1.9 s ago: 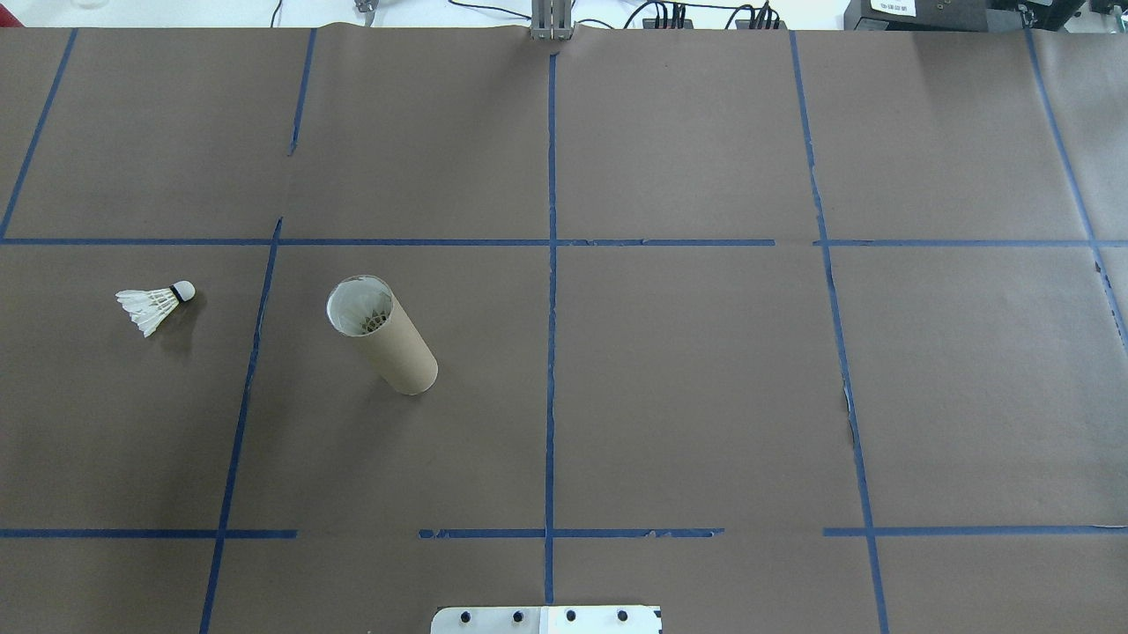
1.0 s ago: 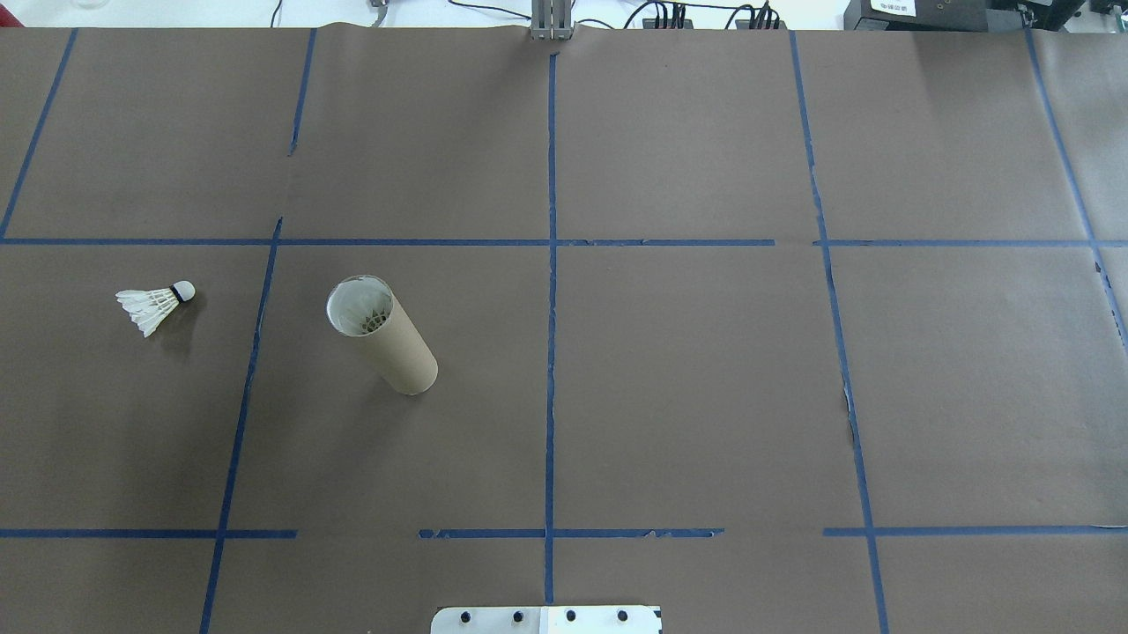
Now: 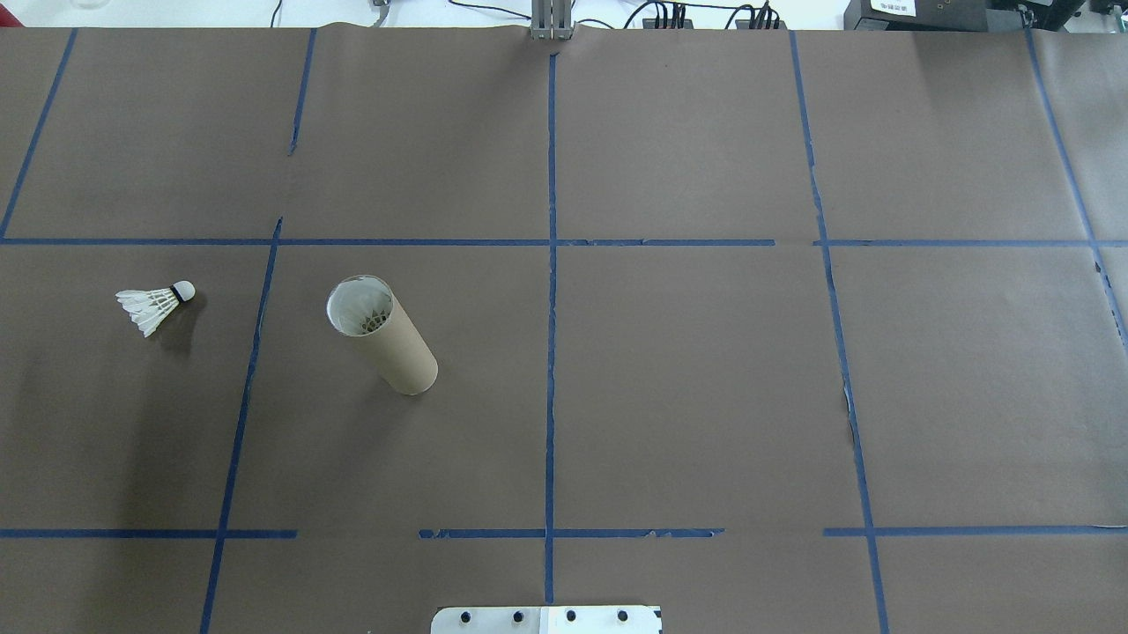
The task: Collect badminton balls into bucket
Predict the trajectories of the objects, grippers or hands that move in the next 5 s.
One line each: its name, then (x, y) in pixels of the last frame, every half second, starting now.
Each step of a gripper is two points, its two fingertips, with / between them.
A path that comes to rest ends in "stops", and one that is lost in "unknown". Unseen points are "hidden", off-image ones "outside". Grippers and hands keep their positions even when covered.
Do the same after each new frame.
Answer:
white feather shuttlecock: (155, 306) (155, 306) (155, 306) (155, 306) (155, 306) (155, 306) (155, 305) (155, 329) (161, 328) (167, 300) (180, 236)
black robot gripper: outside outside (44, 257)/(5, 291) (104, 264)/(74, 304) (135, 269)/(110, 312) (144, 281)/(128, 310) (144, 295)/(140, 302) (146, 317)/(142, 323) (156, 314)/(154, 320) (171, 282)/(167, 288) (196, 218)/(187, 221)

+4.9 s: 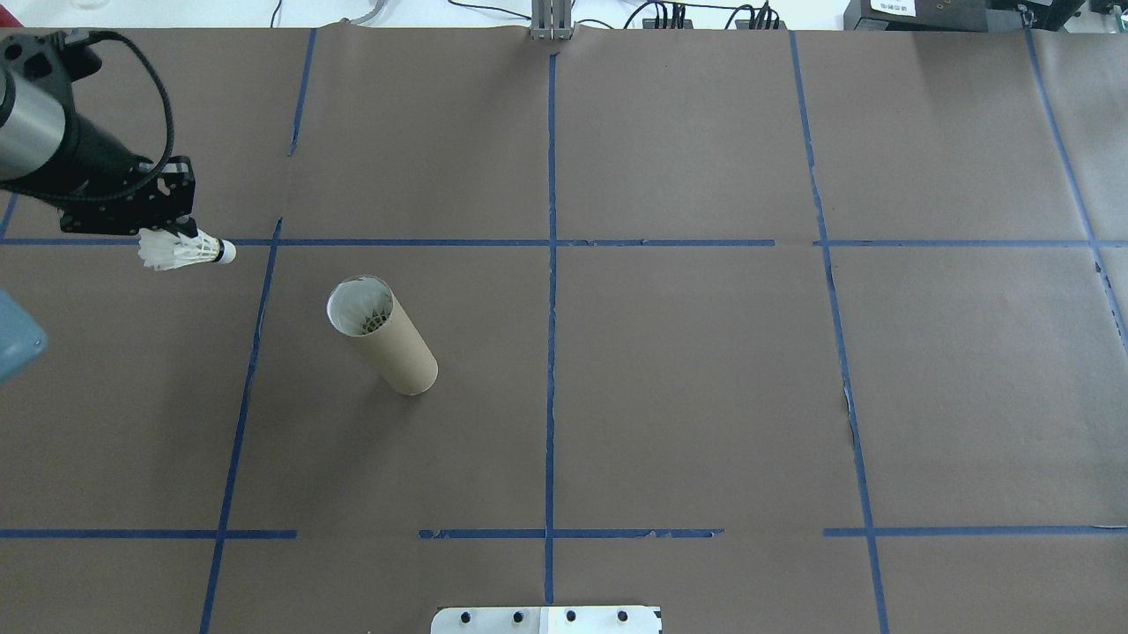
white feather shuttlecock: (181, 250) (173, 187) (184, 201) (228, 235) (283, 260) (337, 262) hidden hidden hidden (356, 303) (356, 303)
black robot gripper: (196, 231)/(187, 234) (200, 172)/(187, 175) (218, 186)/(203, 188) (266, 221)/(252, 225) (324, 247)/(311, 251) (364, 253)/(352, 256) (376, 265)/(364, 268) (385, 282)/(366, 285) (387, 270)/(308, 274) (367, 214)/(260, 220) (239, 160)/(139, 156)

